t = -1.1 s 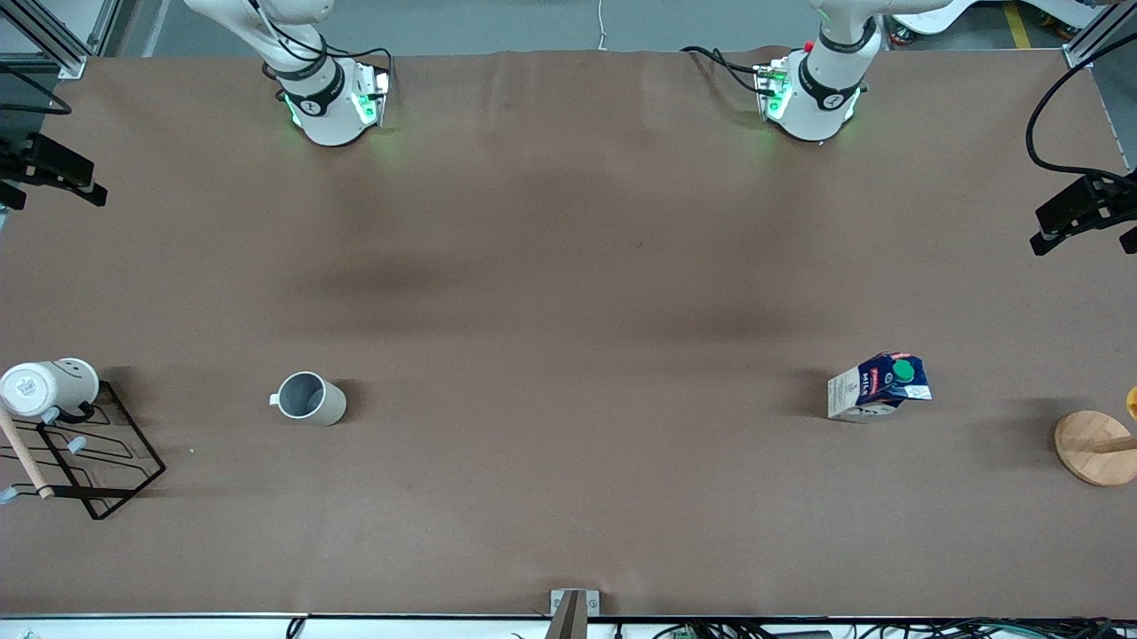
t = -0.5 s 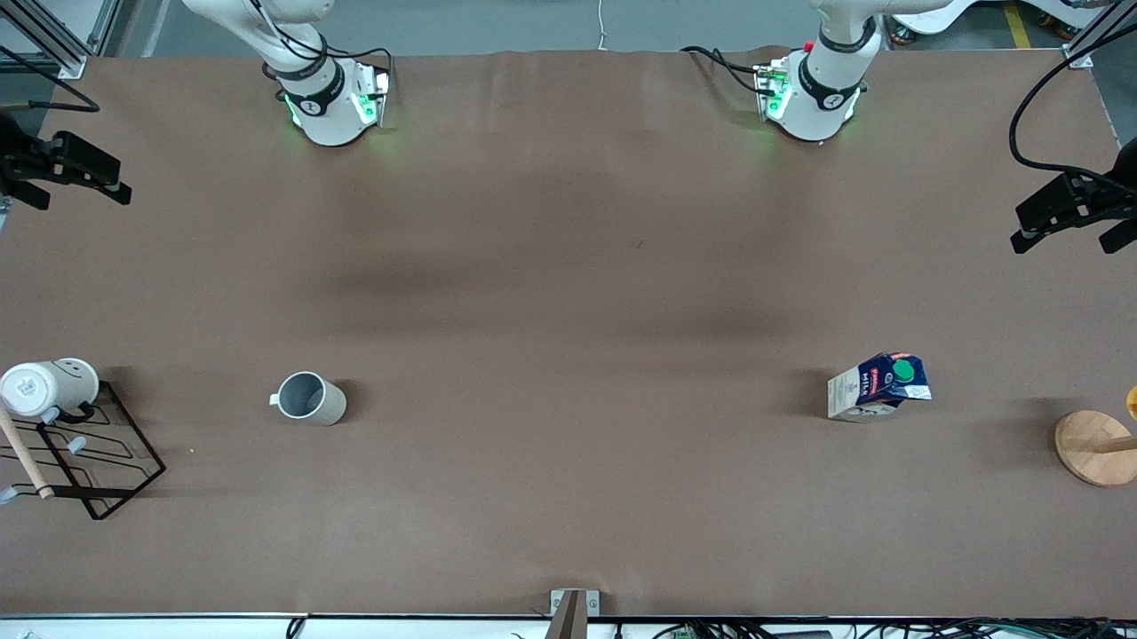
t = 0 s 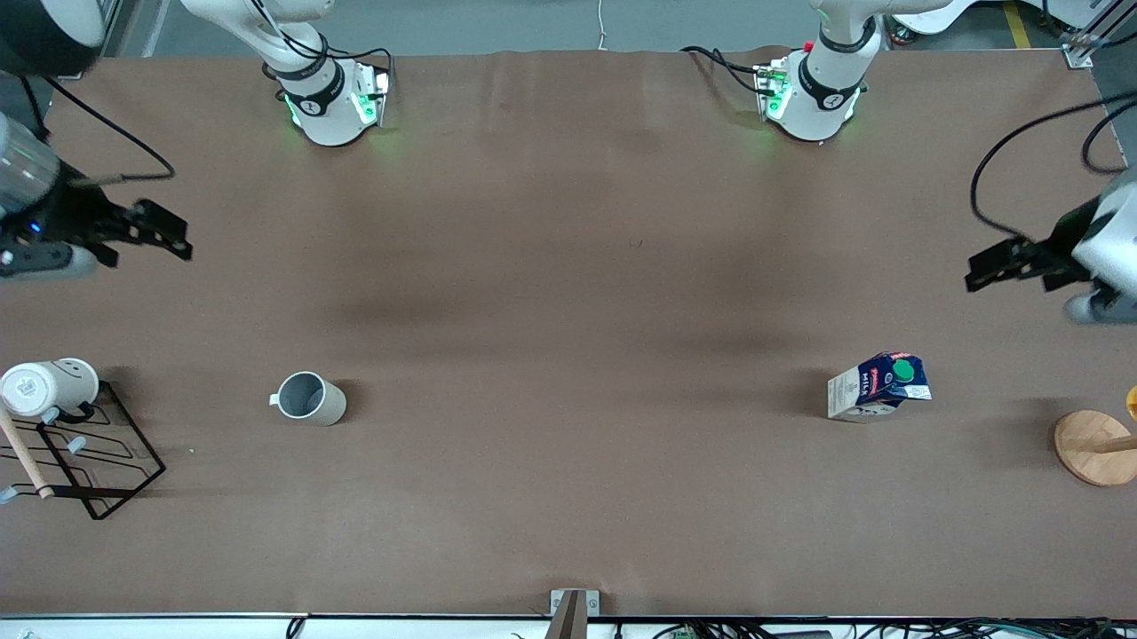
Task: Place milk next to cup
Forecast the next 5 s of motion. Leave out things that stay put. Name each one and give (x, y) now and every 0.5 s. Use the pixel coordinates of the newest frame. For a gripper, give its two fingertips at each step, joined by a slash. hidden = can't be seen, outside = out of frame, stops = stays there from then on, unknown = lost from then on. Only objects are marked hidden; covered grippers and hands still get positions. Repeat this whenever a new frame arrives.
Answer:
grey mug: (309, 398) (309, 398) (309, 398) (310, 398) (311, 398) (313, 399) (327, 402) (441, 379) (508, 366) (528, 362) (528, 362)
blue and white milk carton: (878, 387) (878, 387) (878, 387) (878, 387) (878, 388) (878, 390) (876, 395) (840, 389) (794, 371) (734, 351) (676, 328)
robot's left gripper: (969, 288)/(1040, 287) (917, 357)/(977, 356) (890, 381)/(946, 381) (876, 384)/(930, 386) (876, 385)/(915, 386) (879, 387)/(904, 388) (880, 393)/(904, 394) (848, 387)/(873, 389) (798, 362)/(824, 363) (740, 341)/(766, 340) (675, 311)/(701, 310)
robot's right gripper: (121, 263)/(190, 257) (243, 357)/(300, 351) (283, 389)/(335, 385) (293, 397)/(343, 393) (303, 395)/(348, 392) (323, 394)/(336, 394) (340, 399)/(342, 399) (469, 365)/(471, 365) (533, 354)/(536, 354) (544, 357)/(551, 357) (528, 357)/(569, 355)

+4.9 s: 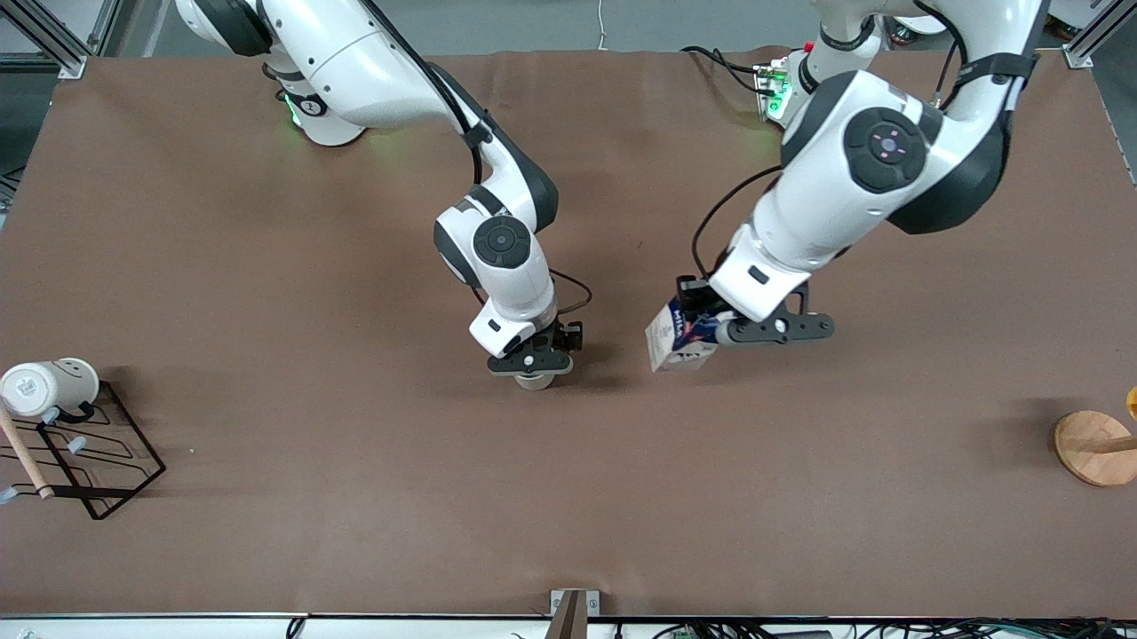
blue and white milk carton: (684, 332) (639, 309) (598, 292) (551, 283) (537, 289) stops
robot's left gripper: (685, 316)/(711, 315) (636, 291)/(662, 290) (590, 269)/(616, 268) (533, 262)/(557, 263) (525, 277)/(547, 279) (522, 284)/(544, 286) (510, 284)/(551, 285) (511, 283)/(569, 281) (693, 366)/(753, 343) (817, 342)/(885, 323) (956, 269)/(1031, 260)
robot's right gripper: (531, 357)/(566, 355) (512, 355)/(564, 354) (421, 338)/(475, 336) (261, 325)/(319, 325) (91, 258)/(154, 259) (29, 214)/(102, 216) (58, 219)/(132, 218) (67, 225)/(140, 223) stops

